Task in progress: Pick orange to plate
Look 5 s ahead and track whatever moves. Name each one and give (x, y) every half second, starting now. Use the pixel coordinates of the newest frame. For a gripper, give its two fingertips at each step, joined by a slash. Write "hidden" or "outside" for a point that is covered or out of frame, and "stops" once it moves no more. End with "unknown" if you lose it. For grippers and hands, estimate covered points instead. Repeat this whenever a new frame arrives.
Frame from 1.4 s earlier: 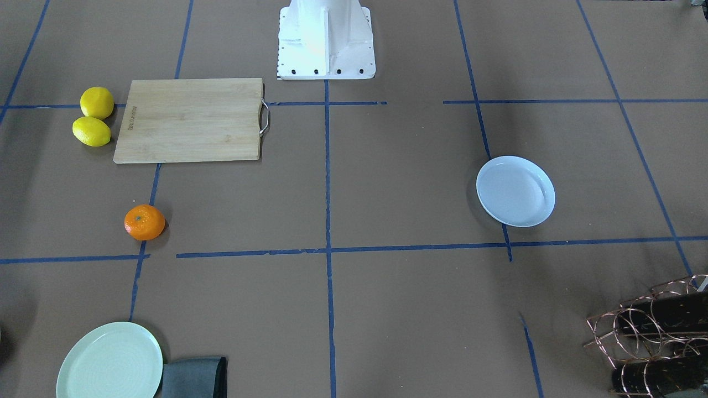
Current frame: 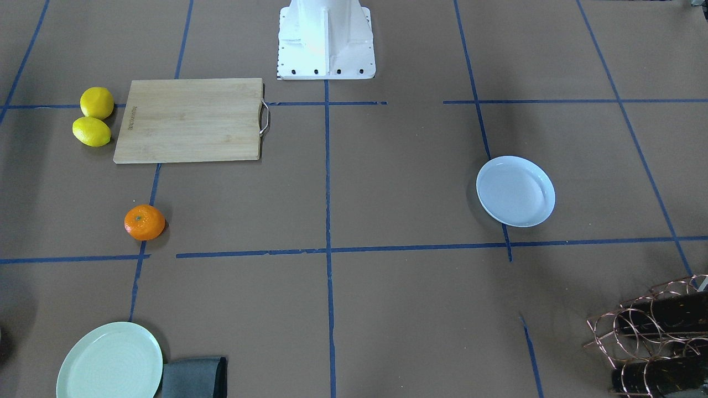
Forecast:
light blue plate: (515, 191) (515, 191) (515, 191) (515, 191) (513, 192) (511, 192) (468, 198) (401, 208) (350, 211) (329, 201) (327, 200)
robot's left gripper: outside outside (660, 176)/(619, 156) (607, 185)/(569, 174) (566, 194)/(538, 189) (548, 200)/(544, 199) (530, 194)/(529, 194) (461, 216)/(460, 216) (378, 205)/(377, 205) (367, 197)/(365, 197) (385, 194)/(355, 192)

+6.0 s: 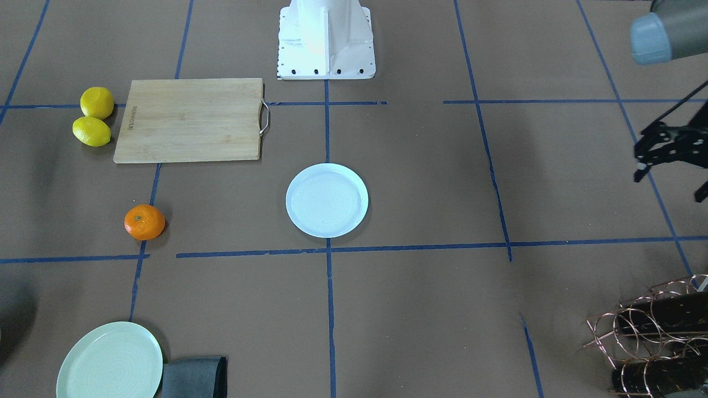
orange: (145, 222) (145, 222) (145, 222) (145, 222) (145, 222) (146, 223) (151, 225) (156, 227) (206, 224) (282, 217) (312, 212)
robot's left gripper: (689, 199)/(633, 181) outside outside outside stops
robot's right gripper: outside (35, 197)/outside (55, 197)/(3, 221) (98, 202)/(49, 219) (151, 205)/(106, 218) (161, 209)/(117, 220) (162, 217)/(119, 228) (166, 223)/(131, 233) (216, 224)/(182, 232) (304, 217)/(271, 221) (334, 209)/(303, 211)

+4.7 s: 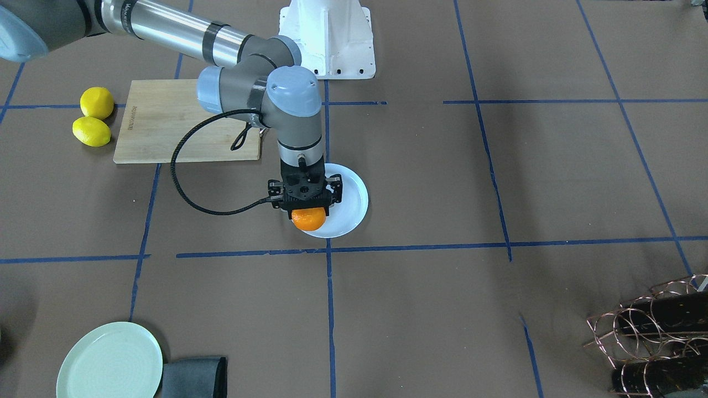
orange: (309, 214) (314, 210) (319, 206) (324, 202) stops
robot's right gripper: (324, 215)/(291, 219) (335, 206)/(304, 208) (339, 202)/(306, 204) (343, 206)/(303, 208) (252, 229)/(202, 239) (44, 229)/outside outside outside outside outside outside

